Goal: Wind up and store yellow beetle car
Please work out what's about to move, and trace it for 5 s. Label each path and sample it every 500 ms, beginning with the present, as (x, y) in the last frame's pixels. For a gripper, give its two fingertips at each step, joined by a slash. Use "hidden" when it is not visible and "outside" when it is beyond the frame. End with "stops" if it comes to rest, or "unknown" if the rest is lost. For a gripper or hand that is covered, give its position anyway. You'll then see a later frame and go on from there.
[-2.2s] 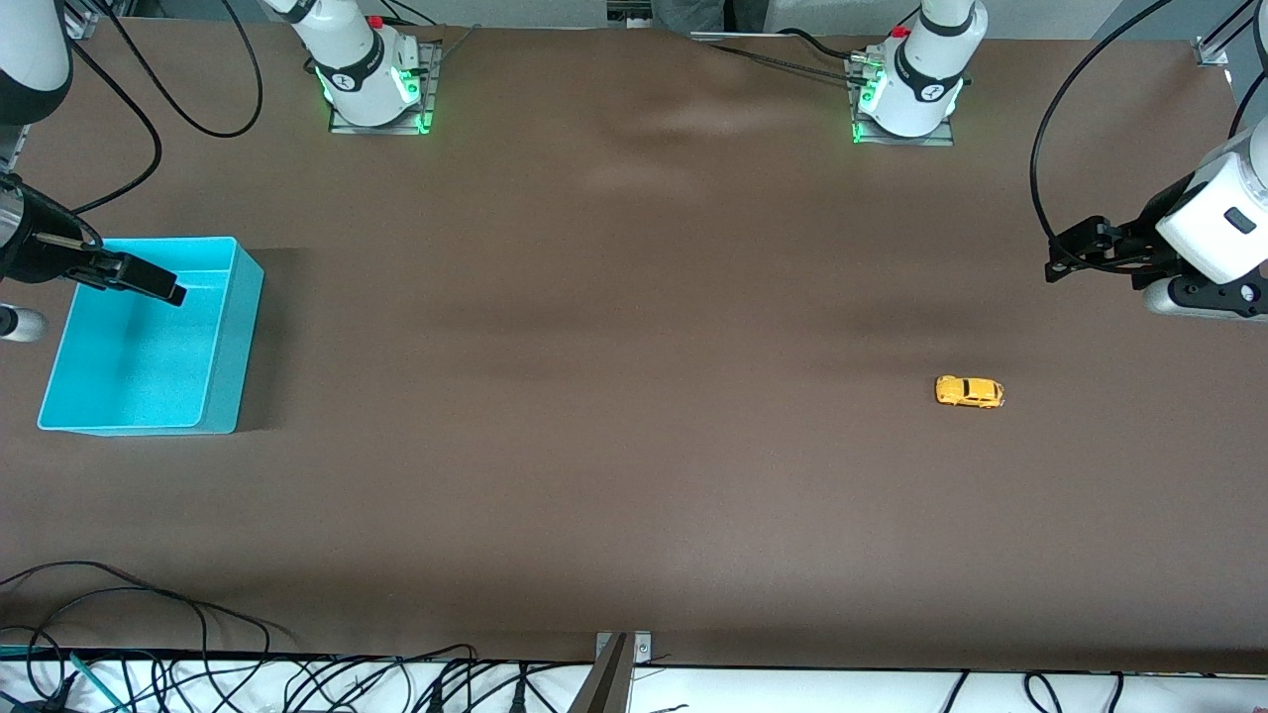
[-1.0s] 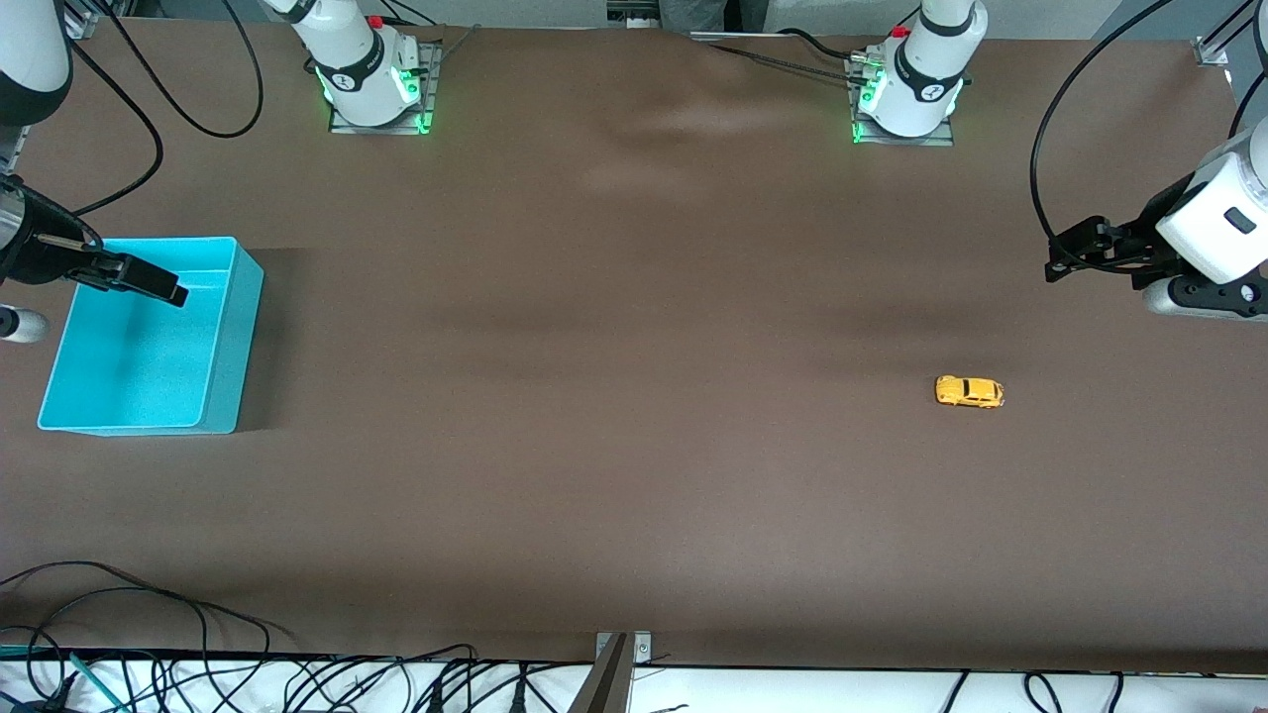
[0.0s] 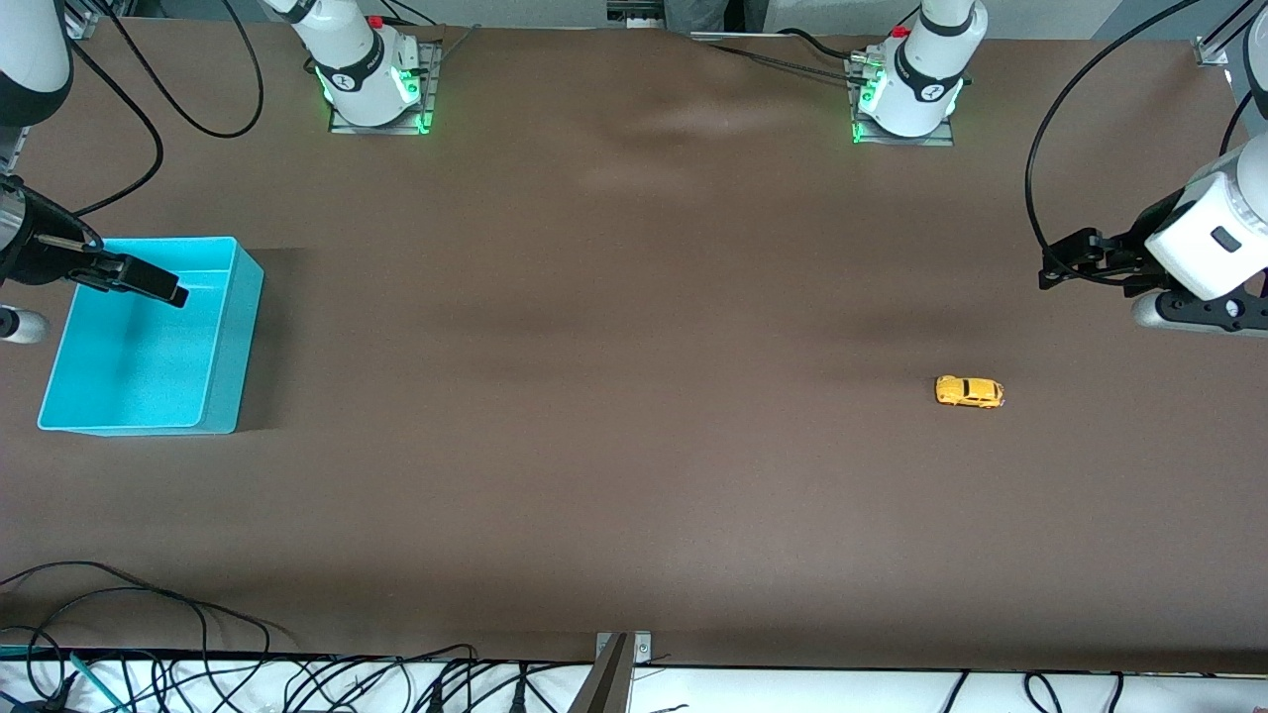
yellow toy beetle car: (969, 392) (969, 392) (969, 392) (969, 392) (969, 392) (969, 392) (969, 392) (969, 392) (978, 393) (1016, 396) (1054, 399)
robot's left gripper: (1045, 280)/(1123, 287) (1051, 305)/(1120, 332) (1044, 339)/(1091, 388) (1014, 348)/(1040, 403) (992, 360)/(1008, 412) (973, 363)/(984, 413) (969, 366)/(978, 413) (971, 379)/(973, 402) (972, 379)/(975, 402) (1007, 383)/(1011, 406) (1061, 387)/(1066, 409)
robot's right gripper: (113, 284)/(180, 298) (113, 284)/(180, 298) (113, 284)/(179, 298) (113, 284)/(180, 298) (114, 284)/(181, 298) (119, 287)/(187, 299) (123, 293)/(195, 297) (130, 295)/(202, 295) (133, 296)/(205, 296) (125, 297)/(198, 298) (99, 297)/(172, 301)

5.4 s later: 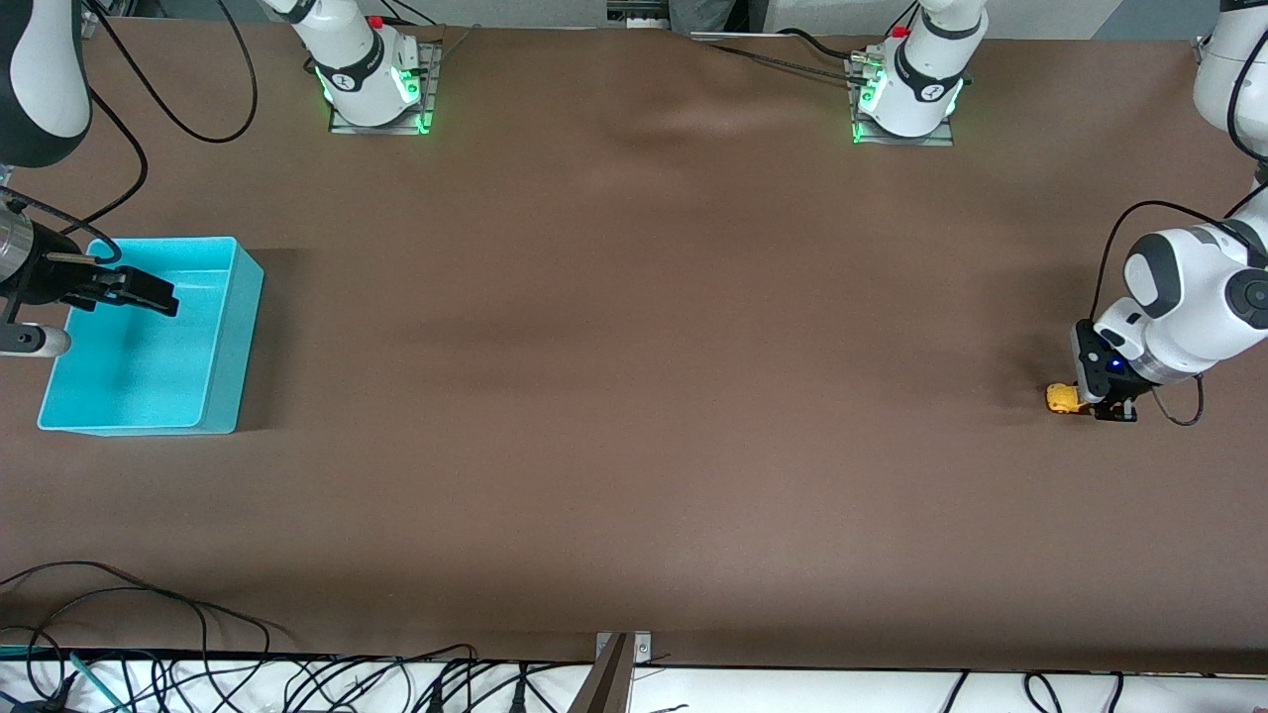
yellow toy beetle car: (1080, 400) (1088, 400) (1078, 399) (1002, 393) (804, 378) (546, 359) (305, 341) stops
robot's left gripper: (1083, 388)/(1088, 410) (1093, 389)/(1097, 411) (1100, 389)/(1104, 412) (1102, 373)/(1109, 419) (1133, 362)/(1137, 418) (1161, 340)/(1174, 401) (1139, 301)/(1168, 362) (1090, 270)/(1139, 322) (1029, 247)/(1097, 281) (999, 245)/(1070, 272) (998, 253)/(1075, 260)
robot's right gripper: (98, 303)/(171, 308) (96, 301)/(169, 306) (122, 324)/(193, 327) (128, 333)/(200, 335) (122, 330)/(194, 332) (122, 330)/(194, 331) (123, 333)/(197, 327) (140, 350)/(205, 313) (176, 365)/(217, 309) (217, 335)/(240, 277) (267, 334)/(281, 282)

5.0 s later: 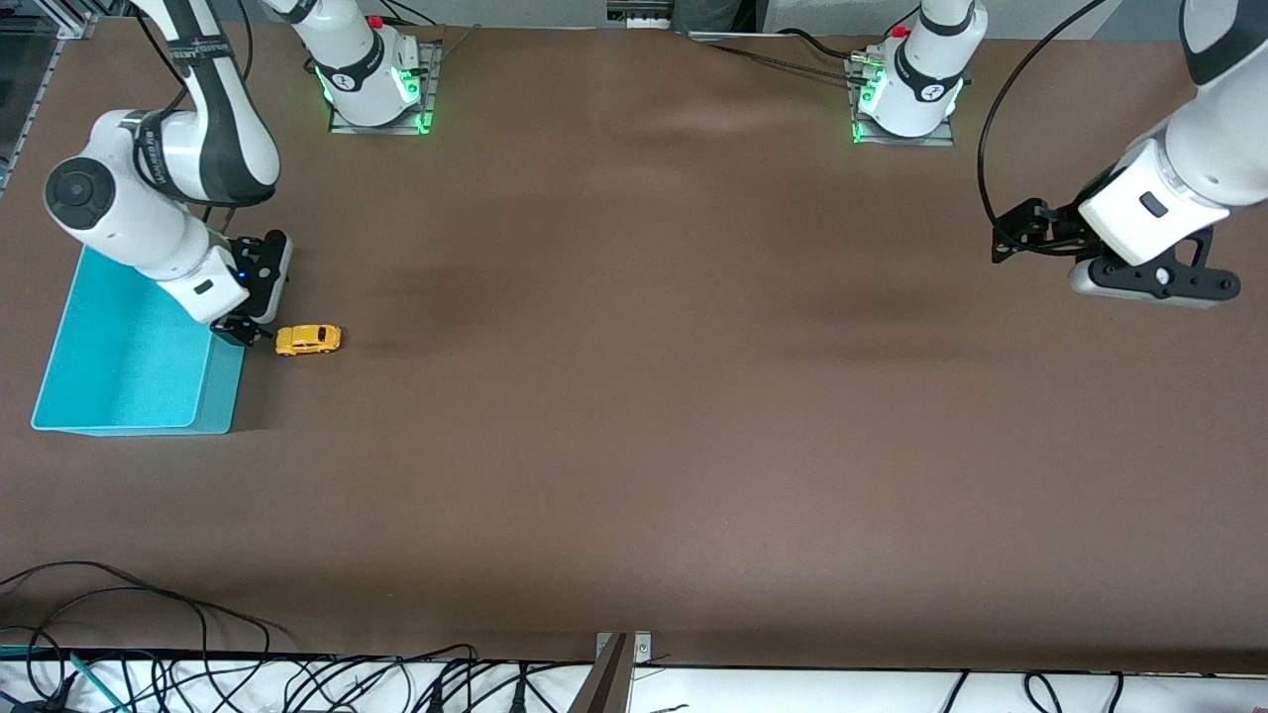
yellow toy beetle car: (307, 339) (307, 339) (307, 339) (307, 339) (307, 339) (309, 342) (309, 346) (289, 342) (206, 319) (145, 302) (159, 317)
robot's left gripper: (999, 254)/(1075, 263) (1011, 237)/(1089, 235) (1018, 236)/(1096, 236) (1011, 232)/(1090, 235) stops
robot's right gripper: (265, 334)/(280, 282) (279, 335)/(291, 286) (288, 351)/(296, 304) (291, 357)/(299, 312) (294, 360)/(302, 320) (304, 354)/(308, 330) (305, 356)/(309, 334) (283, 354)/(287, 331) (203, 333)/(211, 308) (138, 313)/(147, 288) (157, 330)/(165, 307)

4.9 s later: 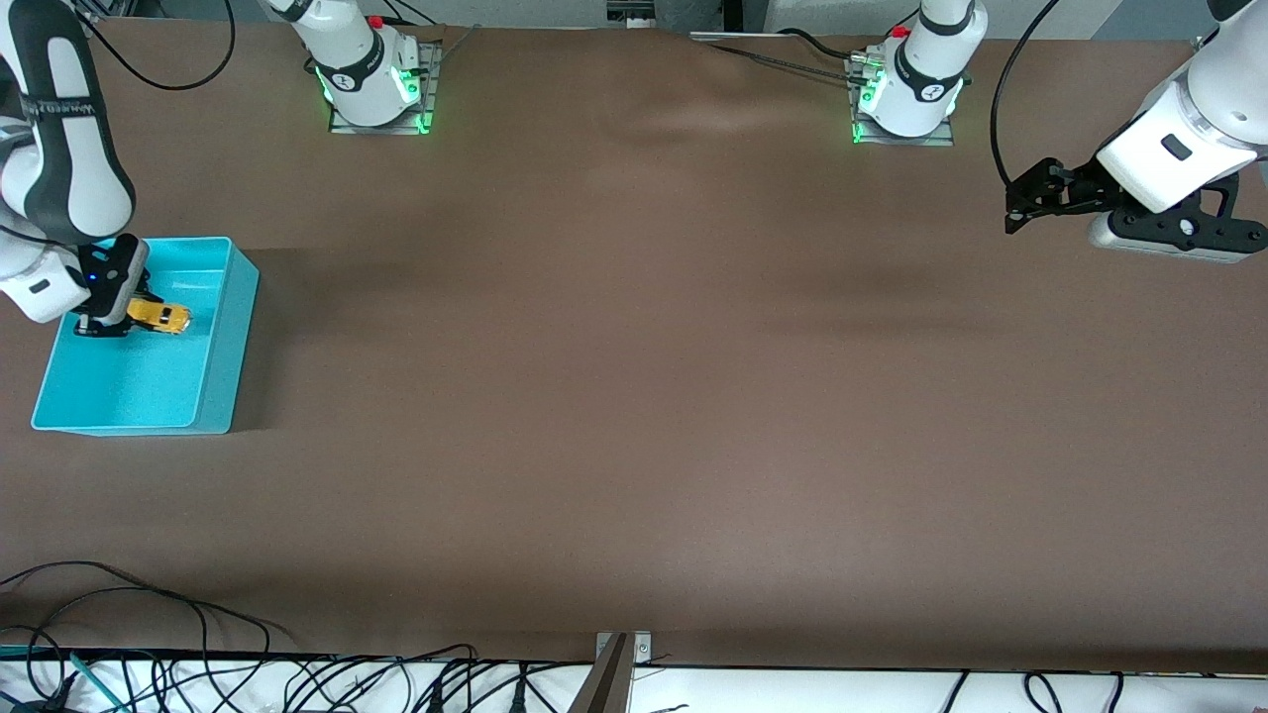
yellow toy beetle car: (156, 315) (166, 323) (172, 328) stops
robot's right gripper: (150, 327)/(158, 303) (163, 335)/(171, 312) (165, 337)/(172, 314) (163, 344)/(170, 321) (162, 349)/(172, 316) (154, 360)/(171, 311) (138, 374)/(160, 323) (98, 391)/(138, 338) (64, 390)/(129, 352) (46, 344)/(120, 331) outside/(75, 279)

